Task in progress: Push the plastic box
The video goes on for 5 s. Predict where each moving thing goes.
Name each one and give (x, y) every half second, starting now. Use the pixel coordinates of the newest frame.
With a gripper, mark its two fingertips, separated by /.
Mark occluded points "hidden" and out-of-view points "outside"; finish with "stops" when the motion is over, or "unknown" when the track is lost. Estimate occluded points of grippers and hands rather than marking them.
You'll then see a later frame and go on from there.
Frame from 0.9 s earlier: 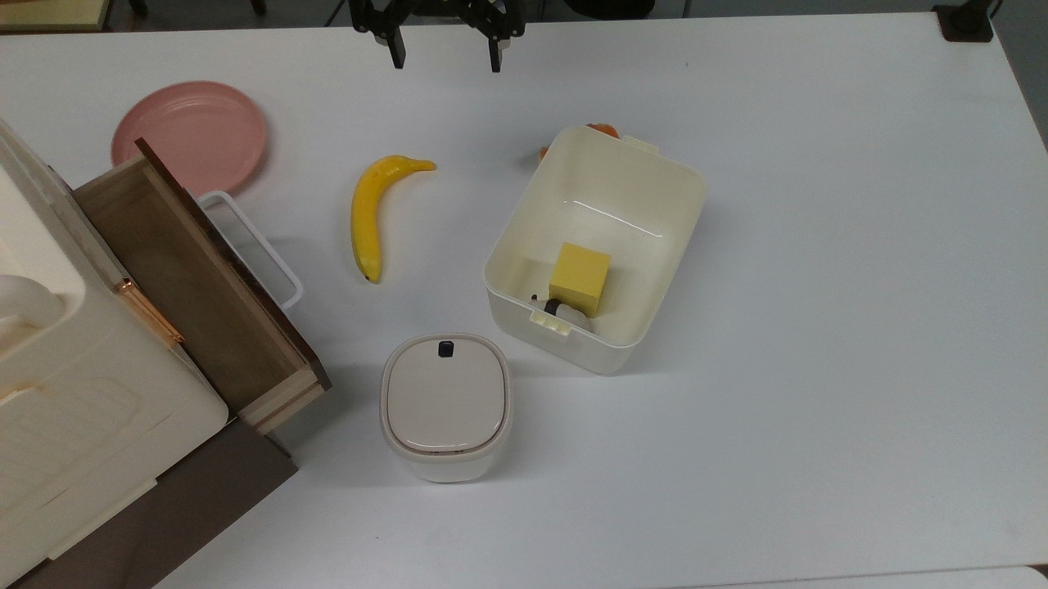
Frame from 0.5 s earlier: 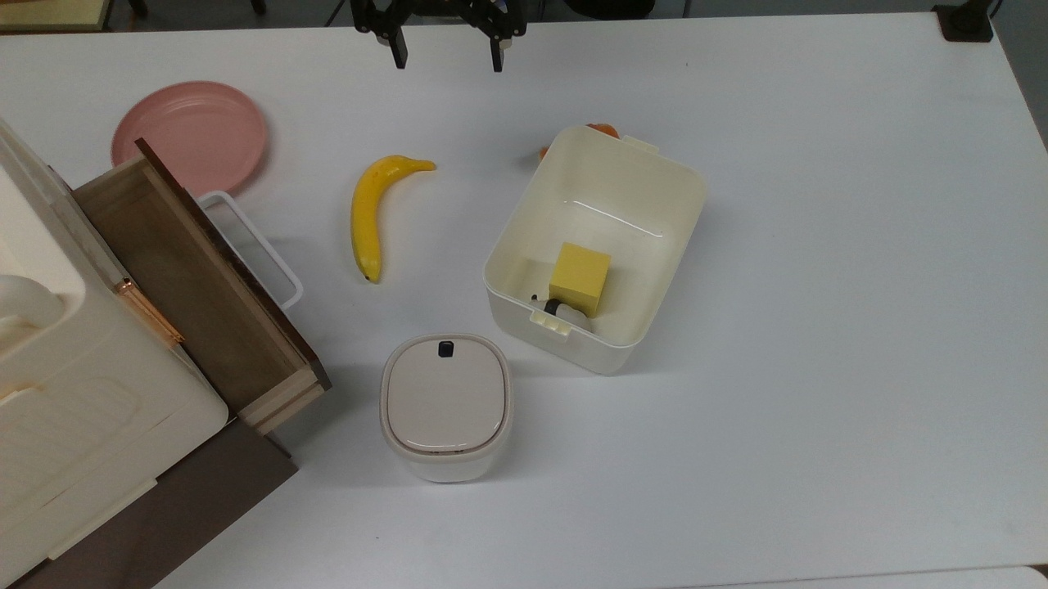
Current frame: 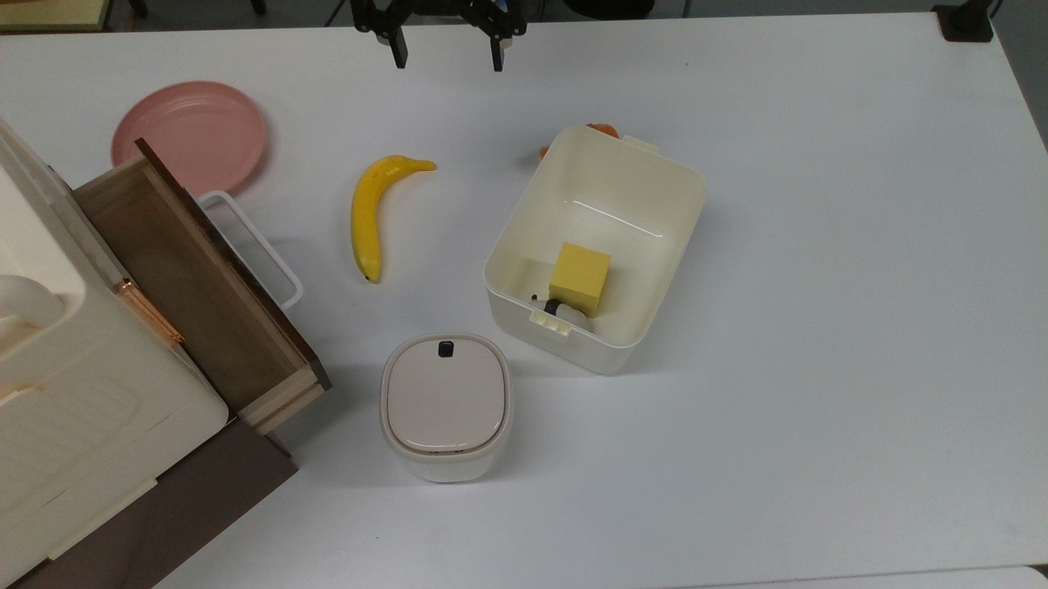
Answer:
cream plastic box: (594, 249) (594, 249) (594, 249) (594, 249) (594, 249) (594, 249) (594, 249) (594, 249) (606, 254) (645, 271) (677, 284)
gripper: (408, 63)/(495, 65) (420, 63)/(508, 64) (421, 65)/(509, 62) (422, 83)/(508, 63) (417, 118)/(484, 73) (434, 181)/(490, 132) (454, 192)/(494, 137) (469, 212)/(504, 156) (503, 245)/(534, 191) (536, 256)/(569, 204) (582, 272)/(614, 222)

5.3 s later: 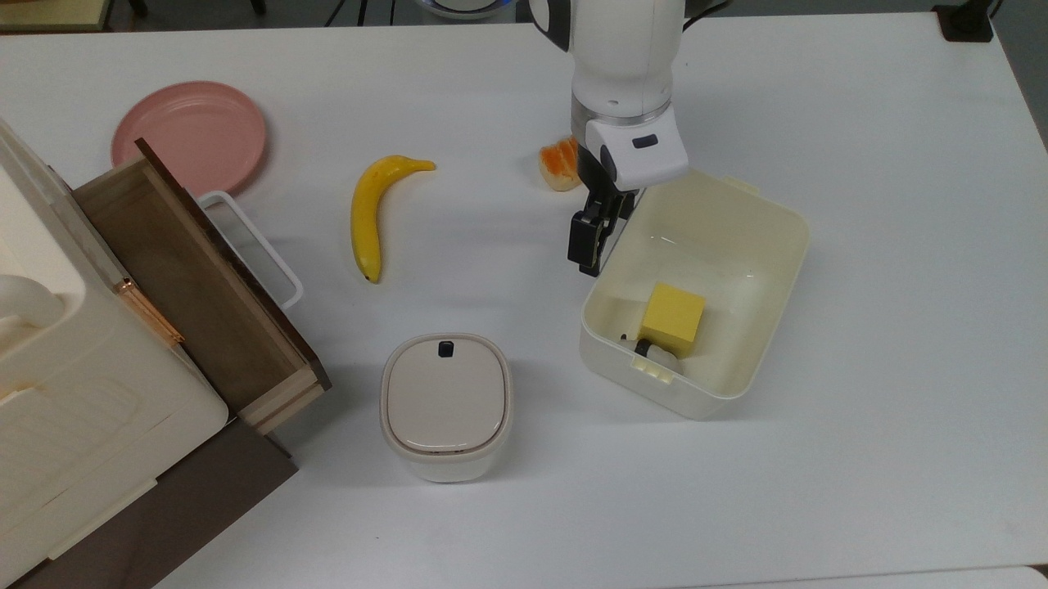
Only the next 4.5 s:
gripper: (593, 271)/(624, 221) (584, 252)/(619, 202) (502, 121)/(574, 90) (451, 79)/(538, 76) (414, 61)/(503, 63) (417, 62)/(504, 65) (420, 64)/(507, 65) (419, 69)/(506, 68) stops

